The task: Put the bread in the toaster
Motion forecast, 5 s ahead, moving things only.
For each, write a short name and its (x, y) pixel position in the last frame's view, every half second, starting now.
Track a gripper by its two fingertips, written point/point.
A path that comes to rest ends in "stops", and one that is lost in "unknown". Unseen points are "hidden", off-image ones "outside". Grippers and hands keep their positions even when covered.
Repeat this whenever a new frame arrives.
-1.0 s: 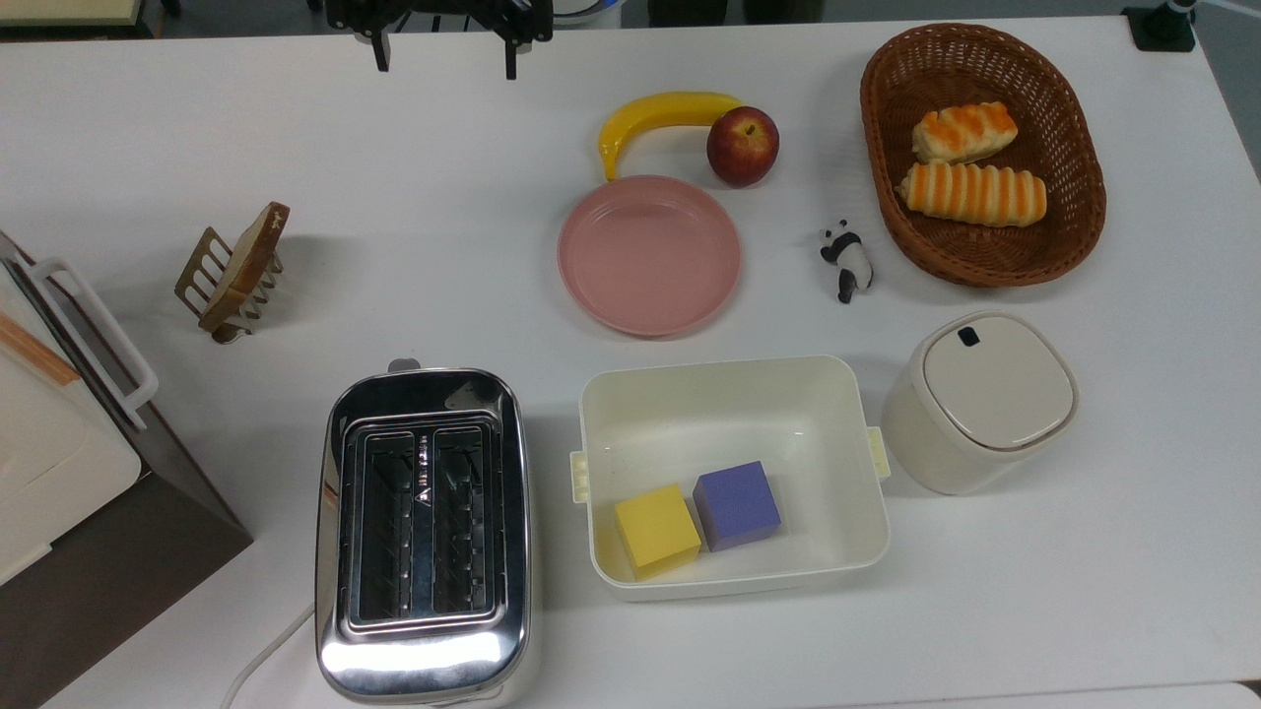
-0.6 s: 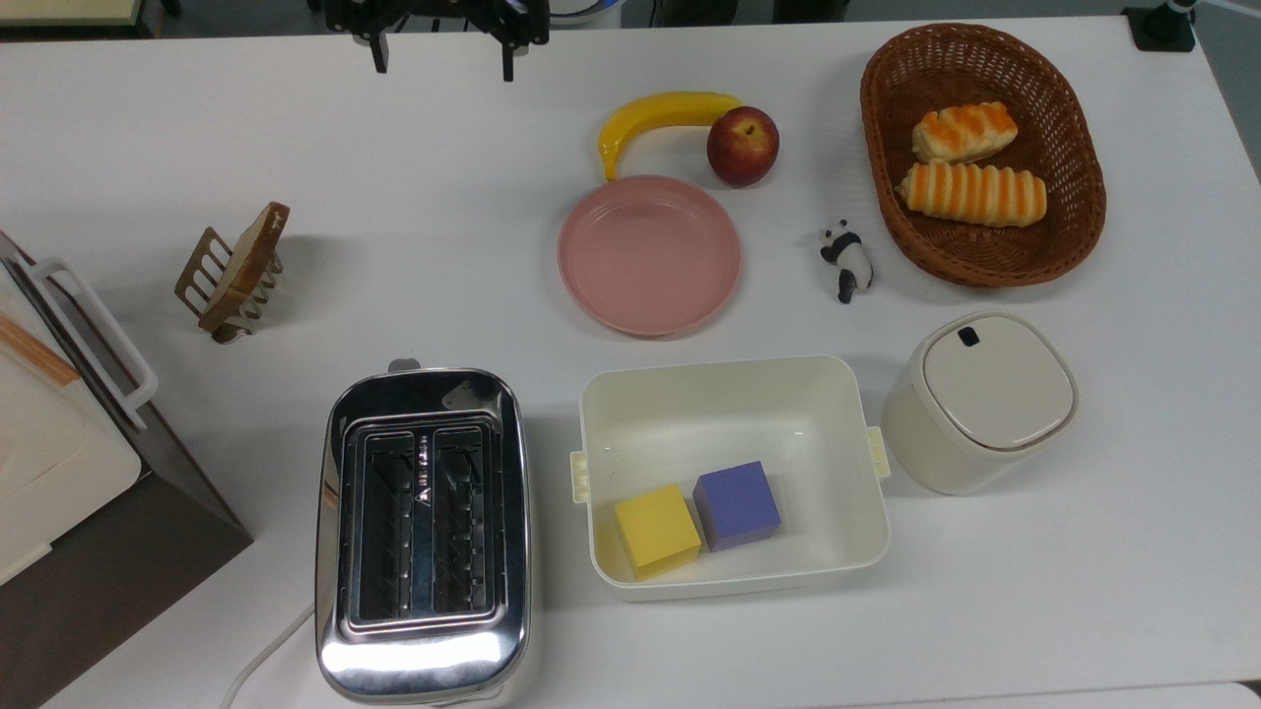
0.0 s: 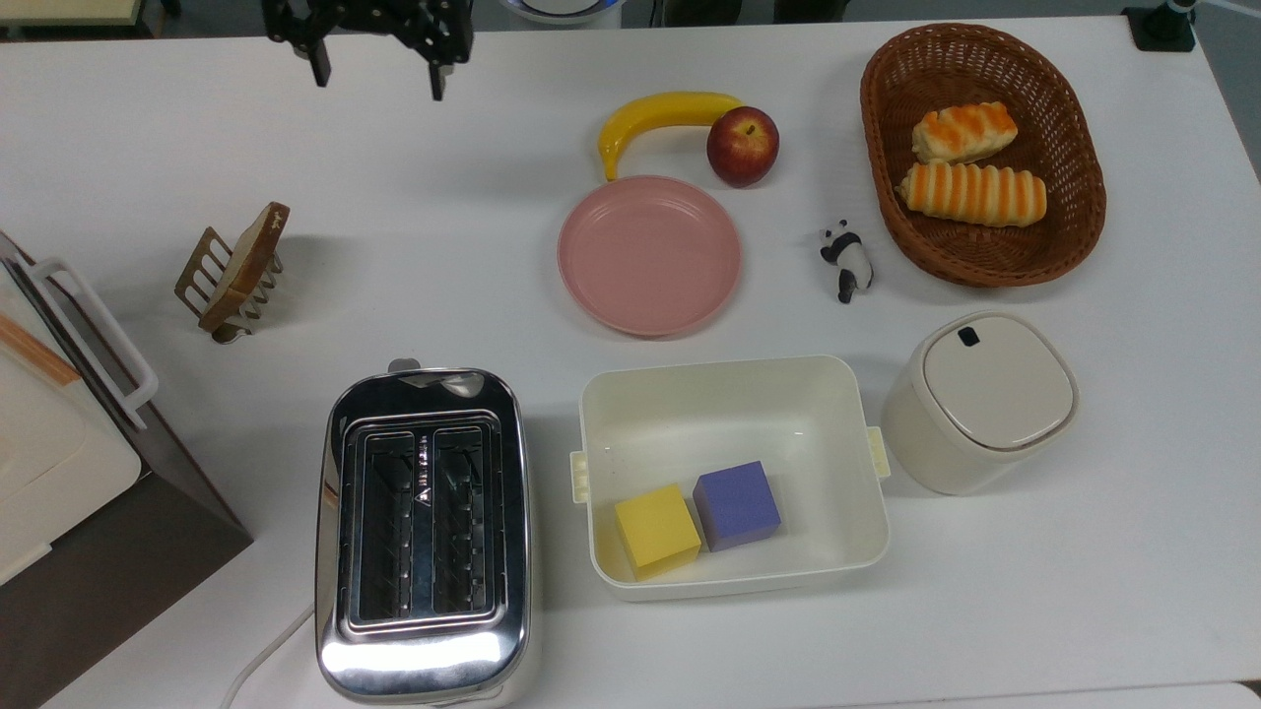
slice of bread: (244, 268) (244, 268) (244, 268) (244, 268) (242, 267) (217, 263) (176, 260) (201, 271) (289, 332) (397, 441) (458, 487)
gripper: (329, 80)/(435, 93) (283, 99)/(380, 119) (244, 158)/(329, 180) (238, 192)/(299, 208) (250, 205)/(288, 215) (249, 207)/(258, 209) (176, 190)/(185, 192) (218, 198)/(229, 200) (309, 214)/(321, 215) (415, 335)/(428, 335) (493, 404)/(505, 404)

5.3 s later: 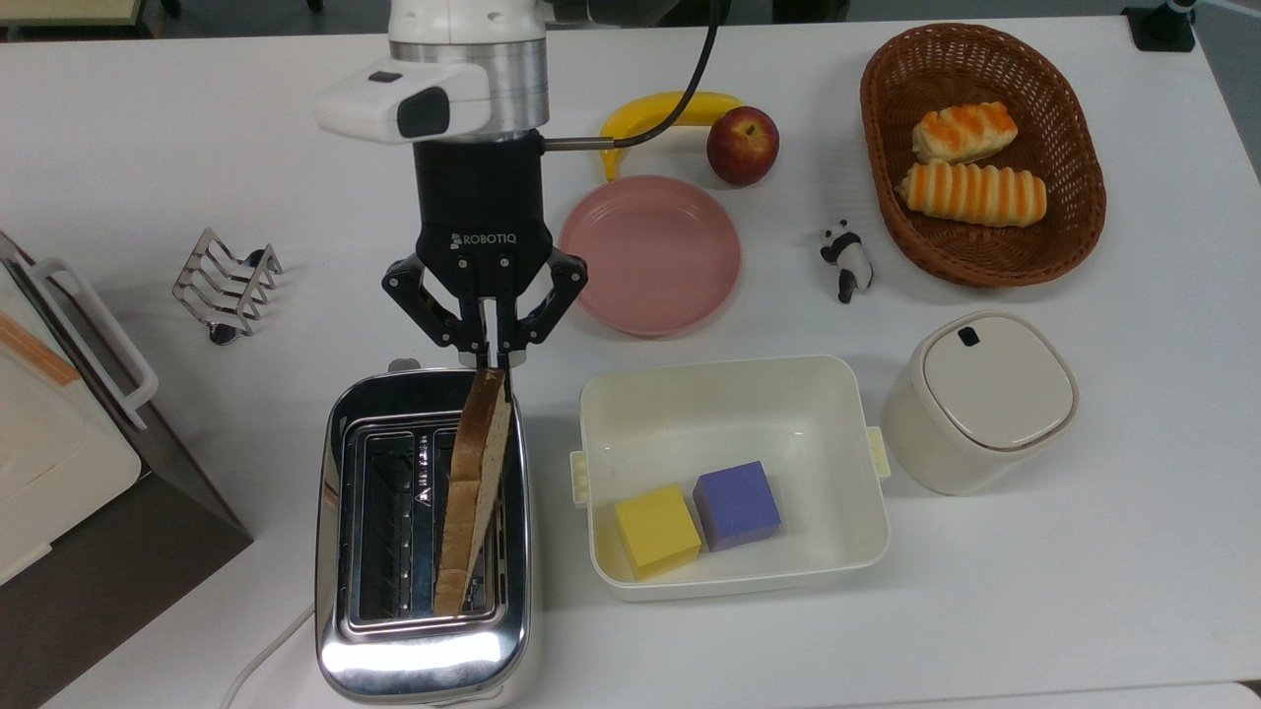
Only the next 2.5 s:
slice of bread: (473, 488) (462, 457) (429, 441) (443, 456) (458, 492) (469, 524)
gripper: (491, 401)/(503, 400) (477, 369)/(488, 368) (432, 349)/(444, 349) (441, 366)/(452, 365) (432, 381)/(464, 377) (392, 358)/(510, 343)

